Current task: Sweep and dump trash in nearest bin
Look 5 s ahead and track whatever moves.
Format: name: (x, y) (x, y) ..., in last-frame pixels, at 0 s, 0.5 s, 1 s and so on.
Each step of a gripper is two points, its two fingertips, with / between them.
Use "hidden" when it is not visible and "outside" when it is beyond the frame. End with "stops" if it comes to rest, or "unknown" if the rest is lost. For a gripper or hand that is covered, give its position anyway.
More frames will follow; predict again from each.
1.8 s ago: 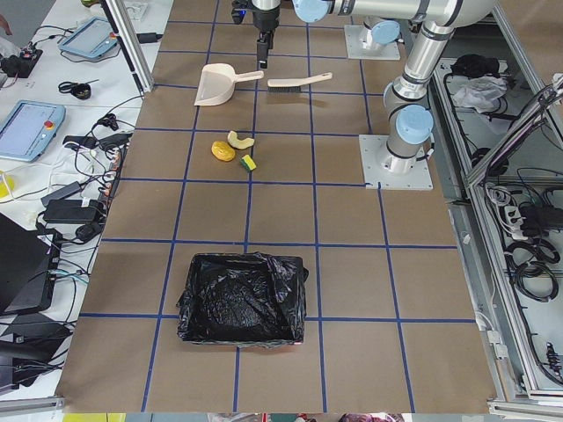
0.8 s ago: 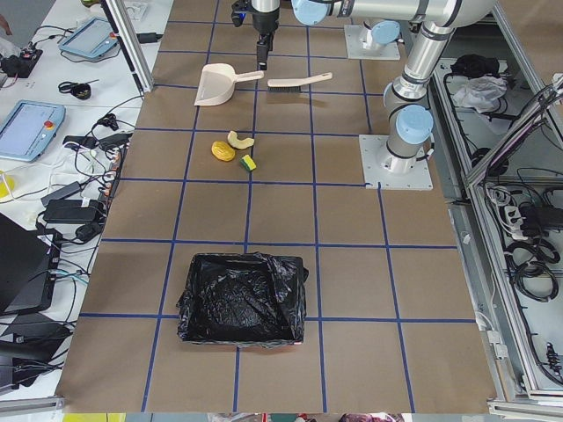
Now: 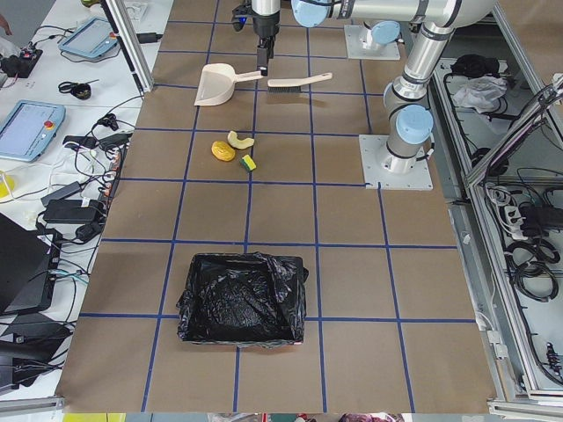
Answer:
robot's left gripper: (264, 76)/(270, 60) (264, 76)/(270, 60) (264, 77)/(269, 61) (259, 78)/(264, 62) (249, 82)/(255, 67) (237, 87)/(243, 72) (223, 87)/(227, 70) (220, 81)/(223, 65) (227, 79)/(229, 64) (238, 79)/(240, 67) (247, 85)/(249, 73)
robot's right gripper: outside outside outside outside (273, 9)/outside (290, 40)/(288, 28) (302, 68)/(300, 55) (312, 78)/(309, 65) (317, 84)/(314, 71) (319, 86)/(316, 74) (318, 85)/(317, 77)

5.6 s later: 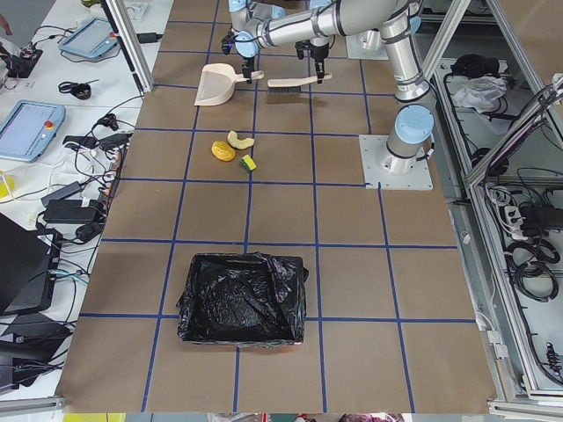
beige dustpan: (221, 84) (220, 82) (218, 82) (213, 88) (207, 101) (204, 122) (203, 149) (219, 173) (236, 182) (246, 182) (250, 184)
beige hand brush: (295, 84) (295, 84) (296, 83) (296, 78) (295, 72) hidden hidden (284, 94) (284, 98) (283, 106) (281, 114)
robot's left gripper: (250, 83)/(252, 72) (251, 81)/(252, 76) (250, 79)/(251, 74) (241, 84)/(244, 80) (231, 101)/(237, 96) (227, 125)/(235, 121) (226, 160)/(234, 156) (236, 200)/(245, 195) (251, 209)/(260, 205) (249, 204)/(259, 203) (249, 213)/(259, 213)
robot's right gripper: (319, 84)/(318, 78) (319, 84)/(318, 80) (320, 84)/(319, 80) (319, 81)/(320, 77) (317, 78)/(319, 74) (312, 80)/(315, 77) (305, 91)/(309, 88) (300, 104)/(304, 101) (300, 110)/(305, 107) (300, 120)/(304, 116) (300, 127)/(304, 124)

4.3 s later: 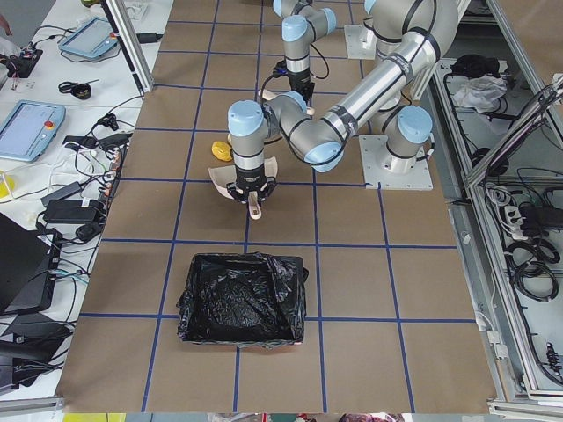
beige dustpan: (245, 181) (248, 183) (251, 185) (246, 185) (237, 180) (228, 175) (226, 177) (232, 186) (238, 194) (246, 199) (250, 200)
beige hand brush: (284, 102) (282, 110) (280, 118) stops
robot's left gripper: (249, 207)/(259, 205) (249, 206)/(259, 206) (249, 216)/(259, 216) (245, 216)/(254, 216) (240, 210)/(249, 209) (236, 205)/(245, 204) (232, 201)/(242, 202) (239, 209)/(248, 208) (242, 220)/(252, 219) (241, 230)/(251, 229) (235, 227)/(245, 228)
robot's right gripper: (300, 114)/(304, 111) (299, 124)/(303, 120) (300, 128)/(304, 125) stops

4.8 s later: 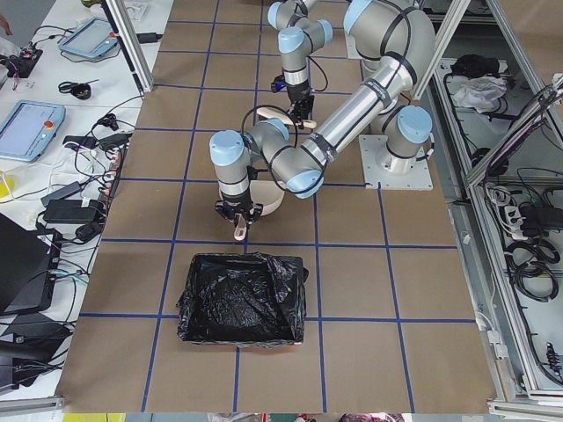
beige dustpan: (252, 200) (246, 199) (240, 197) (235, 196) (235, 195) (235, 195) (235, 194) (235, 194) (235, 194) (235, 194) (230, 196)
beige hand brush: (281, 118) (279, 121) (276, 124) (273, 127) (269, 134) (264, 141) (263, 146) (265, 150) (267, 153) (267, 131) (240, 125)
yellow-green sponge: hidden hidden hidden (239, 167) (239, 167) (239, 167) (238, 169) (235, 172) (232, 175) stops
robot's left gripper: (239, 226)/(248, 226) (231, 229)/(241, 230) (225, 222)/(234, 222) stops
robot's right gripper: (301, 129)/(305, 126) (301, 129)/(305, 126) (299, 131)/(303, 128) (296, 135)/(300, 131) (292, 141)/(296, 137) (287, 147)/(290, 144) (283, 153)/(284, 149) (290, 157)/(289, 153) (298, 154)/(296, 151) (290, 133)/(290, 129) (260, 119)/(262, 115)

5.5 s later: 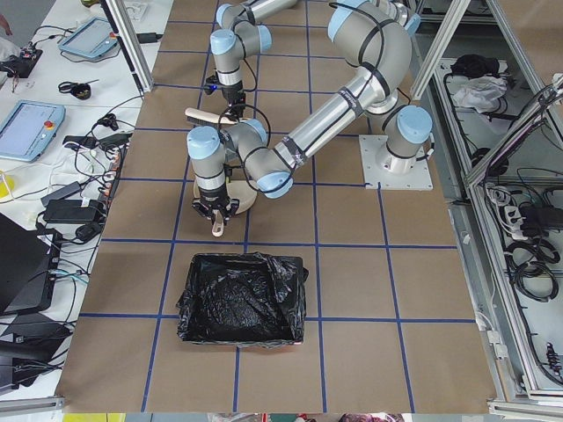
beige dustpan: (225, 198) (222, 195) (222, 195) (222, 195) (222, 194) (223, 194) (224, 195) (225, 197) (222, 212) (219, 229) (228, 262)
beige hand brush: (212, 120) (226, 144) (233, 151) (241, 157) (248, 152) (256, 131) (266, 109) (277, 87) (285, 84) (293, 84) (295, 82)
orange-yellow oval food piece: hidden hidden hidden hidden hidden hidden hidden (200, 186) (196, 200) (191, 215) (199, 246)
yellow-green sponge: (224, 174) (224, 175) (231, 179) (240, 184) (246, 186) (247, 185) (249, 187) (251, 190) (250, 204) (249, 221) (260, 254)
robot's left gripper: (216, 223)/(226, 223) (212, 221)/(222, 221) (212, 220)/(221, 220) (212, 219)/(221, 220) (213, 219)/(222, 220) (212, 216)/(221, 217) (215, 223)/(225, 223) (220, 230)/(230, 230) (219, 243)/(231, 242) (216, 270)/(229, 269) (222, 308)/(236, 308)
robot's right gripper: (238, 127)/(241, 123) (248, 136)/(249, 131) (260, 146)/(259, 142) (269, 157)/(266, 154) (274, 155)/(274, 152) (269, 130)/(271, 127) (279, 104)/(281, 100) (301, 87)/(301, 83) (316, 85)/(316, 81) stops

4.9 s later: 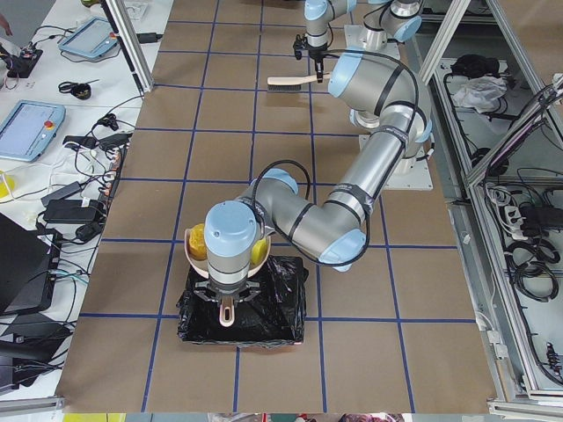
beige dustpan: (227, 258) (231, 295) (229, 315) (223, 325) (218, 331) (219, 326) (220, 320) (208, 292) (195, 259) (179, 216) (164, 173)
orange-yellow oval food piece: (199, 242) (204, 276) hidden hidden hidden hidden (252, 274) stops
yellow-green sponge: (259, 250) (266, 287) (266, 305) (261, 311) (258, 316) hidden hidden hidden (225, 323) stops
robot's left gripper: (221, 302)/(234, 302) (228, 346)/(242, 346) (218, 369)/(233, 370) (213, 372)/(229, 373) (212, 362)/(228, 363) (209, 344)/(225, 345) (206, 338)/(222, 340) (190, 321)/(207, 324) (183, 283)/(198, 286) (175, 242)/(189, 243) (181, 205)/(193, 204)
robot's right gripper: (319, 83)/(319, 79) (319, 83)/(319, 79) (320, 84)/(320, 80) (320, 84)/(320, 80) (318, 86)/(319, 75) (302, 76)/(303, 64) (285, 43)/(284, 30) (274, 5)/outside outside outside outside

